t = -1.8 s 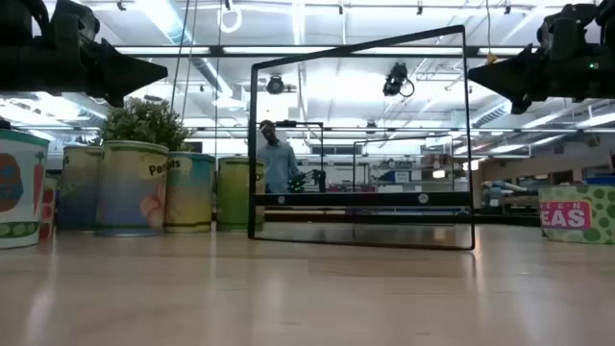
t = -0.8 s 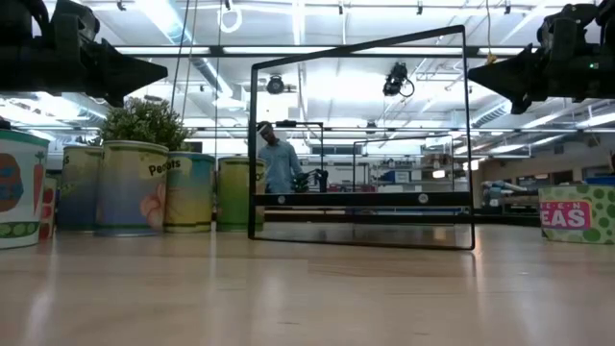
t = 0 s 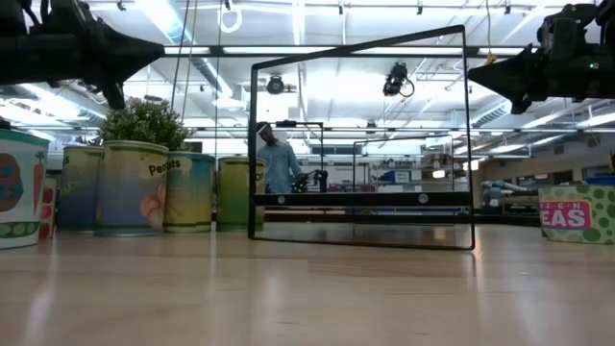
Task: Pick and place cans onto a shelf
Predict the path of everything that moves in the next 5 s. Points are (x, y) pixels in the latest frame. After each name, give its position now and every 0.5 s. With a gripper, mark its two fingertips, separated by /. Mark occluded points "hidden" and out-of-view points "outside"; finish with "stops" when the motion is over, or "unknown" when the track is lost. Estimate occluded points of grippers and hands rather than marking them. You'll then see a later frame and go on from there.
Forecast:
robot's left gripper: (166, 53)/(166, 50) (164, 42)/(163, 39) (153, 8)/(151, 5) (188, 46)/(186, 33) (173, 53)/(169, 26) (159, 56)/(153, 27) (53, 84)/(45, 73) (26, 139)/(20, 137) (50, 166)/(53, 164) (72, 168)/(77, 169) (90, 169)/(94, 167)
robot's right gripper: (469, 75)/(469, 75) (469, 73)/(469, 73) (474, 53)/(473, 54) (471, 50)/(471, 50) (465, 54)/(464, 56) (465, 54)/(462, 60) (469, 45)/(461, 56) (476, 37)/(462, 53) stops

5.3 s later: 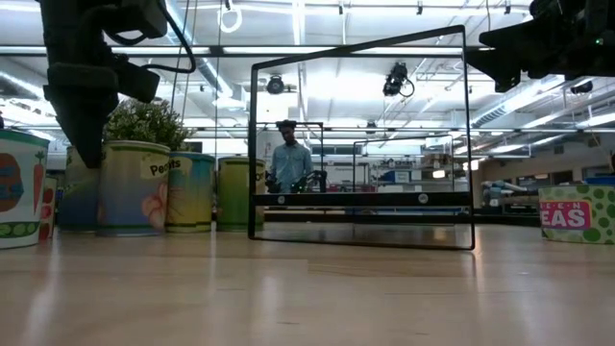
blue and yellow peanuts can: (90, 188) (110, 128) (212, 120) (290, 130) (351, 152) (379, 160) (392, 163) (405, 166) (413, 168) stops
robot's left gripper: (93, 168)/(95, 167) (109, 110)/(110, 102) (197, 90)/(203, 79) (311, 120)/(313, 108) (355, 144)/(346, 137) (377, 145)/(366, 147) (380, 140)/(371, 148) (383, 133)/(378, 146) (382, 108)/(389, 124) (376, 77)/(386, 78) (370, 60)/(374, 59)
robot's right gripper: (479, 41)/(463, 57) (479, 41)/(463, 58) (478, 42)/(463, 58) (477, 49)/(462, 64) (474, 58)/(461, 72) (468, 76)/(455, 92) (459, 84)/(446, 101) (457, 86)/(446, 102) (450, 104)/(449, 113) (441, 125)/(444, 124) (440, 124)/(443, 117)

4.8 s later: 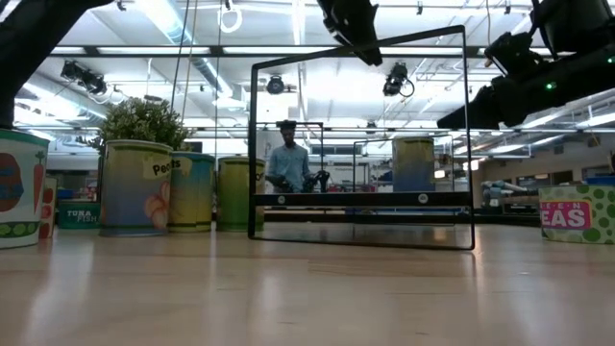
blue and yellow peanuts can: (413, 168) (413, 168) (413, 168) (413, 168) (413, 168) (413, 168) (425, 169) (428, 171) stops
robot's left gripper: (373, 63)/(380, 64) (366, 67)/(370, 65) (353, 54)/(356, 51) (307, 45)/(312, 41) (269, 38)/(274, 31) (260, 41)/(264, 35) (260, 42)/(265, 35) (260, 42)/(264, 34) (260, 42)/(263, 33) (230, 82)/(235, 75) (224, 112)/(236, 104)
robot's right gripper: (438, 123)/(442, 120) (435, 124)/(439, 113) (428, 119)/(430, 106) (416, 126)/(417, 102) (399, 150)/(400, 121) (390, 153)/(394, 119) (398, 153)/(405, 121) (392, 160)/(396, 129) (392, 168)/(391, 136) (382, 153)/(384, 121) (396, 130)/(396, 110)

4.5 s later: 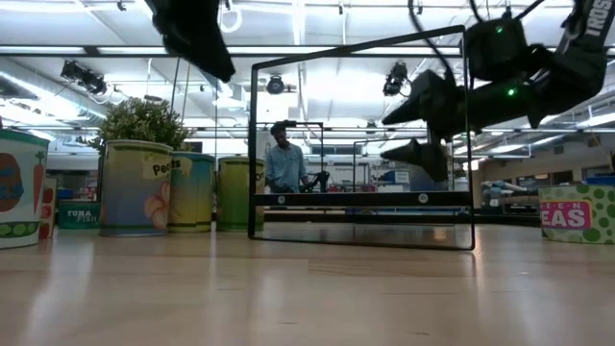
green and yellow can: (241, 194) (243, 194) (244, 194) (246, 194) (256, 195) (267, 195) (271, 195) stops
robot's left gripper: (230, 82)/(235, 75) (224, 112)/(236, 104) (216, 151)/(217, 149) (225, 169)/(228, 172) (238, 177)/(247, 182) (251, 184)/(257, 190) (253, 182)/(260, 189) (242, 185)/(252, 192) (243, 185)/(254, 192) (241, 164)/(254, 167) (234, 170)/(247, 170)
robot's right gripper: (382, 153)/(384, 121) (396, 130)/(396, 110) (412, 107)/(407, 94) stops

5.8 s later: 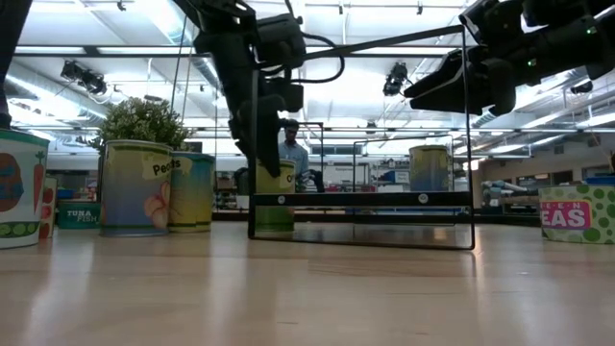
green and yellow can: (272, 195) (273, 195) (283, 179) (310, 146) (338, 141) (357, 157) (363, 164) (362, 172) stops
robot's left gripper: (269, 177)/(278, 177) (274, 182)/(281, 182) (279, 176)/(286, 174) (310, 122)/(321, 116) (344, 132)/(355, 127) (355, 154)/(366, 150) (365, 153)/(374, 151) (366, 156)/(375, 161) (386, 132)/(391, 139) (348, 125)/(348, 136) (349, 144)/(350, 158)
robot's right gripper: (411, 104)/(406, 93) (412, 102)/(406, 91) (412, 102)/(406, 91) (422, 95)/(418, 85) (440, 76)/(436, 72) (440, 80)/(436, 76) (440, 80)/(436, 76) (441, 79)/(435, 76) (441, 81)/(435, 77) stops

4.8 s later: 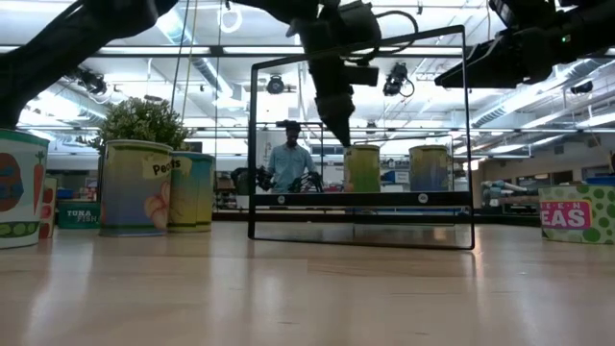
blue and yellow peanuts can: (429, 173) (429, 173) (429, 173) (428, 173) (425, 173) (414, 173) stops
green and yellow can: (362, 172) (368, 173) (374, 174) stops
robot's left gripper: (347, 136)/(348, 148) (361, 144)/(364, 160) (364, 124)/(369, 137) (344, 117)/(352, 122) (348, 137)/(361, 139) (361, 124)/(371, 126) (372, 54)/(382, 50) (296, 20)/(296, 10) (227, 29)/(222, 29) (108, 86)/(112, 84) (75, 152)/(90, 154)
robot's right gripper: (443, 84)/(437, 81) (443, 84)/(436, 81) (440, 98)/(445, 95) (441, 151)/(455, 147) (433, 174)/(447, 164) (424, 174)/(436, 163) (423, 146)/(433, 138) (423, 134)/(432, 126) stops

